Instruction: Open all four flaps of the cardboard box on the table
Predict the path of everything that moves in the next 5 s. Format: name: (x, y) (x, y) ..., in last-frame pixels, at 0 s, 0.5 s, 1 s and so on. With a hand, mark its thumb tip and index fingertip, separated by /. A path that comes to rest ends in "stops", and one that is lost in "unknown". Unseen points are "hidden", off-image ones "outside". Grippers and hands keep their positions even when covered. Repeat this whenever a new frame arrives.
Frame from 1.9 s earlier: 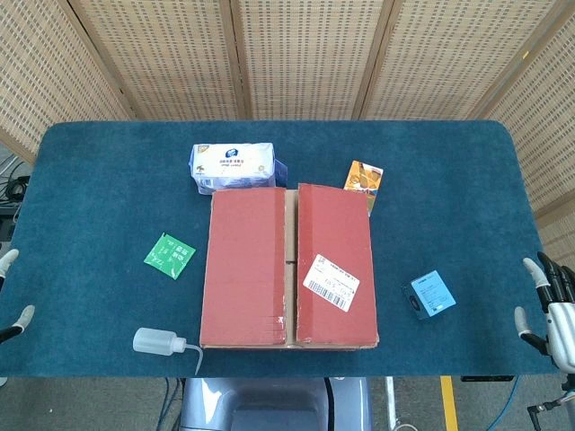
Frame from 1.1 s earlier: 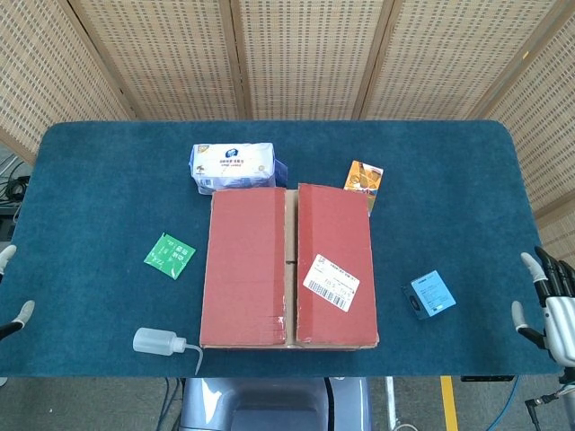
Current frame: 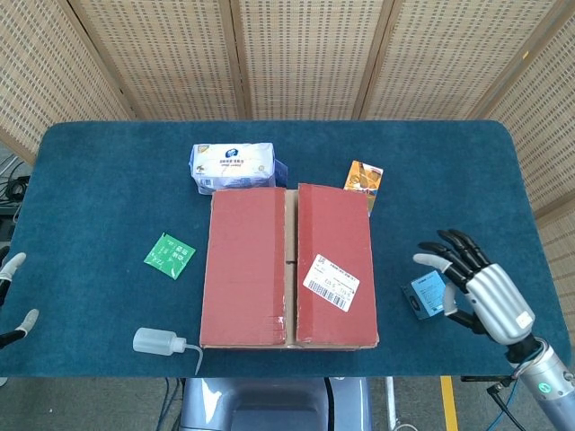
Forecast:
left hand: (36, 312)/(23, 255) (39, 310)/(31, 253) (45, 309)/(40, 252) (49, 307)/(45, 252) (48, 307)/(42, 251) (45, 307)/(39, 252) (46, 306)/(39, 251) stops
right hand: (449, 286)/(415, 258) (373, 286)/(334, 270) (323, 293)/(286, 283) (309, 294)/(277, 285) (306, 292)/(280, 285) (308, 288)/(290, 285) (313, 285)/(300, 286) (326, 276)/(312, 275) (349, 261)/(334, 258) (380, 245)/(363, 240) (408, 234)/(390, 227)

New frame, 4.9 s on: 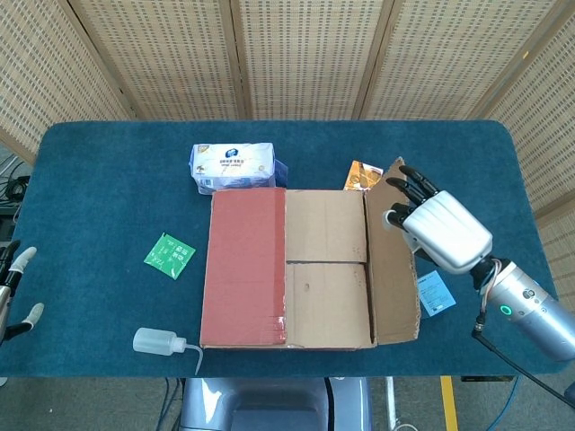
left hand: (41, 305)/(34, 249) (48, 300)/(47, 244) (75, 280)/(93, 233) (128, 269)/(169, 235) (193, 266)/(237, 247) (244, 264)/(280, 254) (275, 269)/(303, 262) (276, 268)/(297, 267) (270, 262)/(287, 261) (254, 257)/(273, 254) (217, 252)/(240, 246)
right hand: (405, 234)/(387, 227) (423, 234)/(405, 227) (447, 241)/(427, 214) (471, 255)/(451, 214) (484, 263)/(466, 221) (491, 265)/(473, 221) (495, 265)/(478, 221) (496, 264)/(479, 221) (494, 261)/(478, 218) (492, 258)/(475, 215) (490, 256)/(472, 214)

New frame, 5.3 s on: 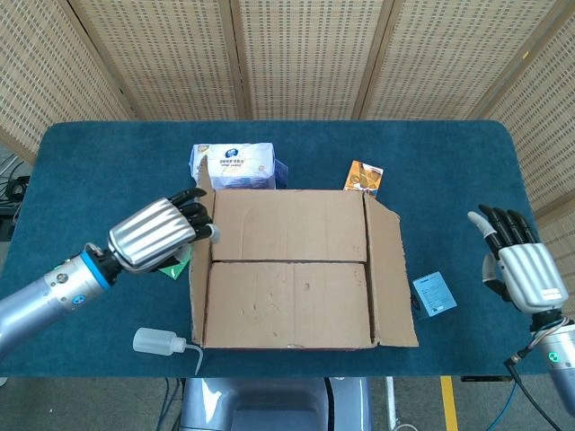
left hand: (190, 248)/(215, 240) (156, 249)/(185, 229) (134, 256)/(169, 214) (168, 254)/(199, 198) (196, 260)/(229, 202) (220, 263)/(250, 207) (229, 262)/(256, 203) (227, 250)/(250, 186) (219, 221)/(239, 152) (213, 177)/(234, 110) (208, 160)/(230, 98)
right hand: (488, 255)/(470, 214) (485, 257)/(467, 216) (483, 258)/(466, 217) (483, 260)/(466, 218) (481, 262)/(465, 220) (486, 263)/(470, 221) (492, 263)/(476, 220) (495, 263)/(479, 220) (494, 263)/(479, 219) (499, 264)/(484, 221) (503, 265)/(487, 222)

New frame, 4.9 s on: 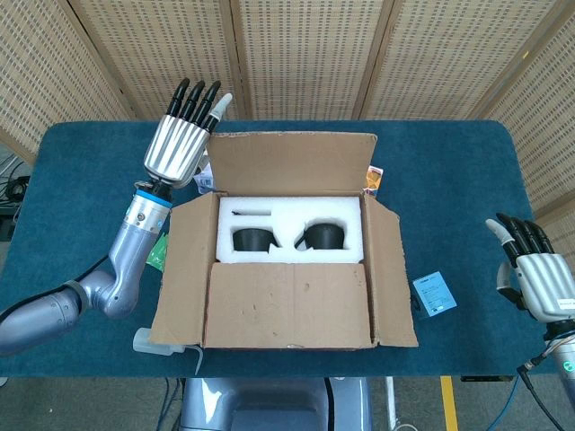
left hand: (208, 158)/(230, 95) (211, 169)/(231, 109) (226, 222)/(237, 171) (237, 257)/(240, 223) (245, 278)/(245, 248) (250, 287)/(250, 257) (253, 295)/(253, 264) (249, 296)/(257, 266) (245, 316)/(258, 284) (232, 357)/(256, 325) (218, 398)/(249, 366)

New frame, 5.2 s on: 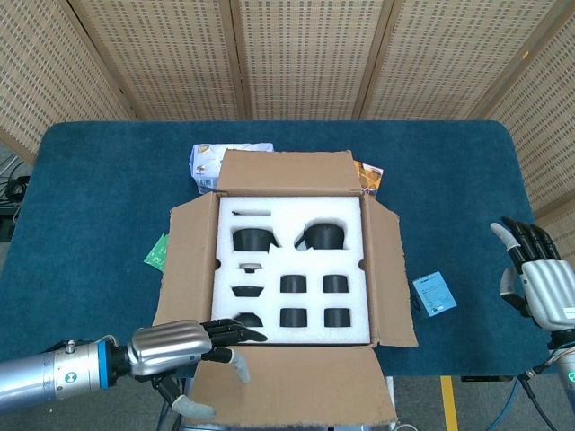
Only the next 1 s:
left hand: (214, 413)/(246, 381) (195, 370)/(229, 324) (130, 319)/(141, 259)

